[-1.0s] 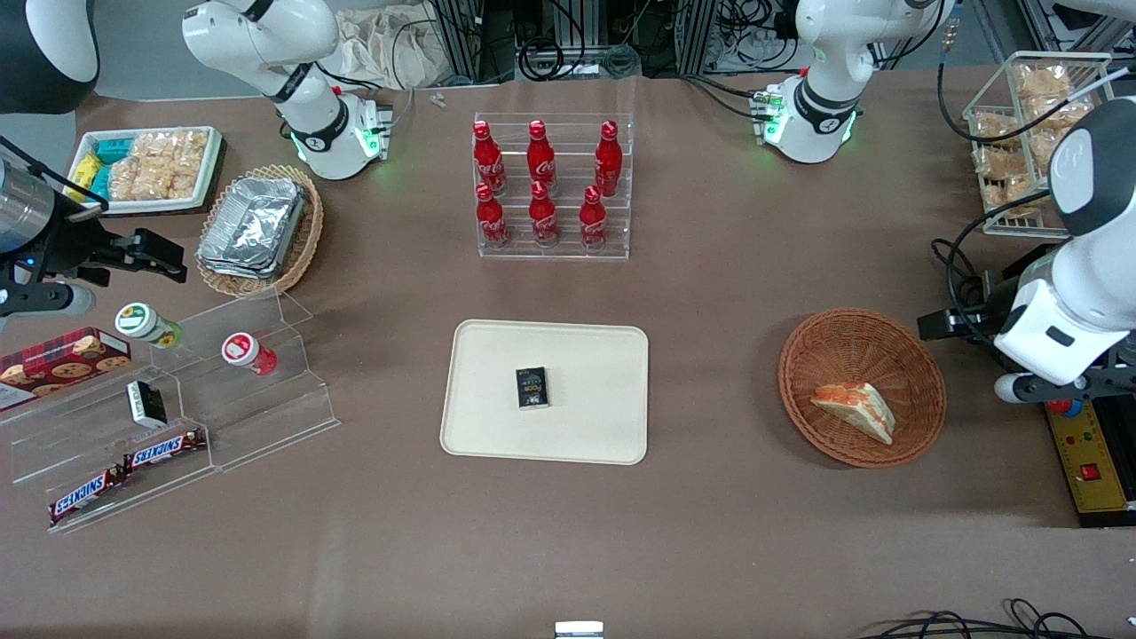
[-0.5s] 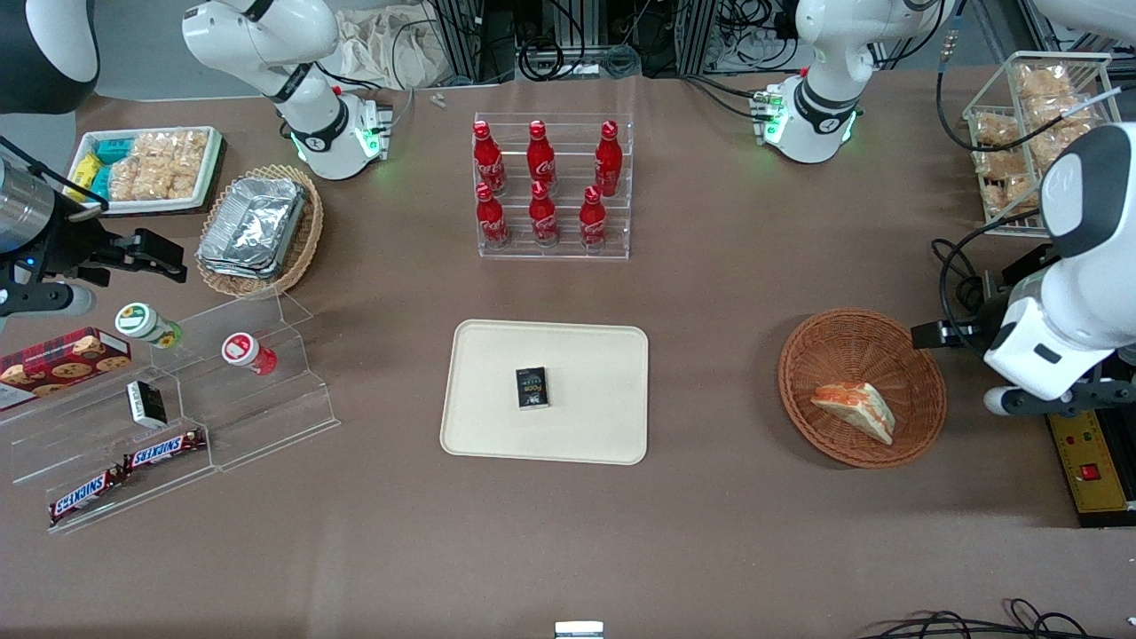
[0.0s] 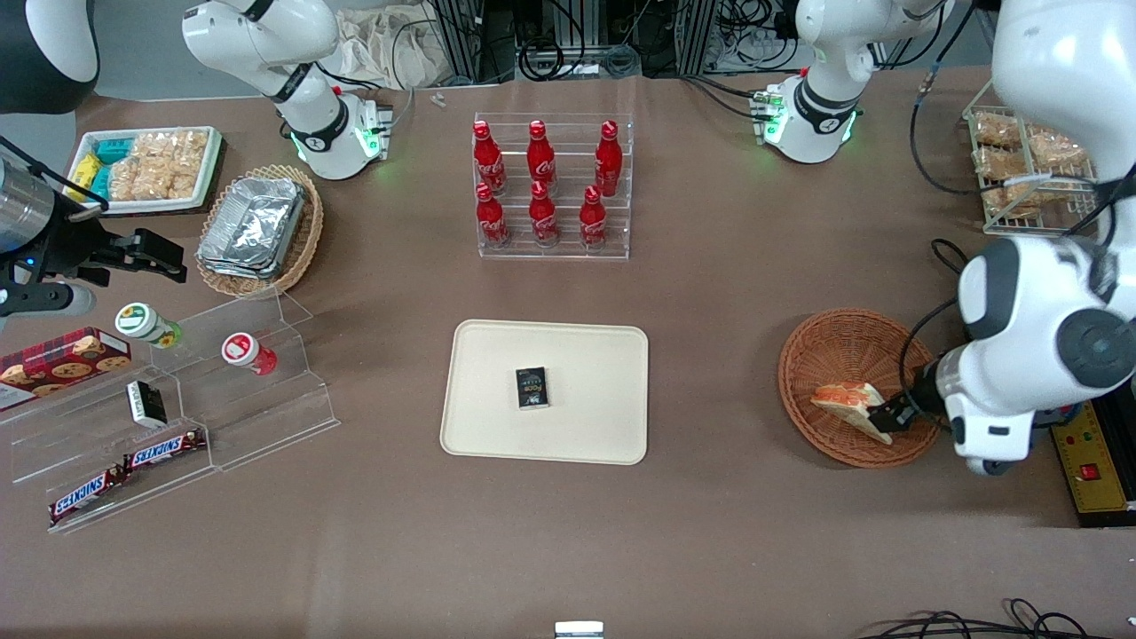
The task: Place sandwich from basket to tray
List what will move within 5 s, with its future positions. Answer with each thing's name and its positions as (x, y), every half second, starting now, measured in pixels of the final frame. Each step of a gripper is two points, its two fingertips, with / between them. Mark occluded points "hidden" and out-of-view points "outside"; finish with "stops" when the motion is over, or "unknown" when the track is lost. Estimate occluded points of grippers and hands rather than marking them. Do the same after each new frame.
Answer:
triangular sandwich: (856, 410) (856, 410) (856, 410) (856, 410) (854, 406) (857, 410) (745, 392) (643, 405) hidden hidden hidden
gripper: (883, 425)/(922, 387) (869, 442)/(899, 401) (855, 429)/(883, 388) (856, 426)/(884, 388) (861, 417)/(871, 402) (869, 416)/(875, 409) (751, 403)/(760, 398) (646, 399)/(655, 397) (618, 394)/(628, 394) (608, 395)/(640, 397) (613, 401)/(667, 404)

